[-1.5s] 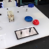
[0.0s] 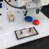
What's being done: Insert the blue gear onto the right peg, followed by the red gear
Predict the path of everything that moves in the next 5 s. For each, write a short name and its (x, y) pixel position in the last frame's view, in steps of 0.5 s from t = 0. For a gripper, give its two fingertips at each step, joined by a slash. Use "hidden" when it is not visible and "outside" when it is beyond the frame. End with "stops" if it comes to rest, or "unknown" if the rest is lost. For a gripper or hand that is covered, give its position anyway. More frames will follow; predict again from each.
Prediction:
blue gear: (29, 19) (29, 19) (30, 19) (30, 19) (33, 16) (34, 16) (34, 19) (34, 24) (33, 27) (32, 28) (32, 27)
gripper: (23, 16)/(35, 15) (21, 22)/(33, 20) (22, 22)/(33, 21) (24, 22)/(31, 21) (26, 18)/(34, 17) (27, 17)/(36, 16) (26, 20)/(36, 19) (25, 26)/(36, 25) (23, 31)/(35, 29) (23, 31)/(34, 30) (23, 30)/(34, 28)

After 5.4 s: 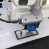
blue gear: (32, 27) (32, 27) (31, 27) (31, 27) (31, 27) (31, 27) (31, 28) (31, 30) (30, 31) (30, 31) (30, 31)
gripper: (22, 30)/(33, 29) (22, 30)/(33, 29) (21, 29)/(33, 28) (21, 30)/(32, 29) (21, 30)/(32, 29) (22, 29)/(34, 27) (21, 31)/(33, 30) (21, 34)/(32, 32) (21, 36)/(32, 34) (22, 35)/(32, 34) (21, 29)/(37, 27)

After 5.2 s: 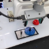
red gear: (36, 22) (36, 22) (36, 22) (36, 22) (36, 22) (36, 22) (38, 22) (40, 19) (41, 18) (37, 19) (34, 23)
gripper: (22, 27)/(38, 25) (27, 22)/(41, 20) (29, 21)/(42, 20) (29, 25)/(41, 24) (29, 26)/(41, 24) (29, 26)/(41, 25) (32, 26)/(38, 25) (35, 22)/(41, 21) (36, 19)/(42, 18) (31, 20)/(39, 20) (26, 24)/(34, 23)

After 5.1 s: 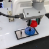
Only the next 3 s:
red gear: (34, 24) (32, 27) (32, 27) (31, 27) (31, 27) (31, 28) (31, 28)
gripper: (26, 26)/(34, 25) (24, 30)/(32, 29) (24, 31)/(32, 30) (24, 29)/(32, 28) (23, 30)/(31, 29) (23, 31)/(31, 30) (22, 32)/(30, 31)

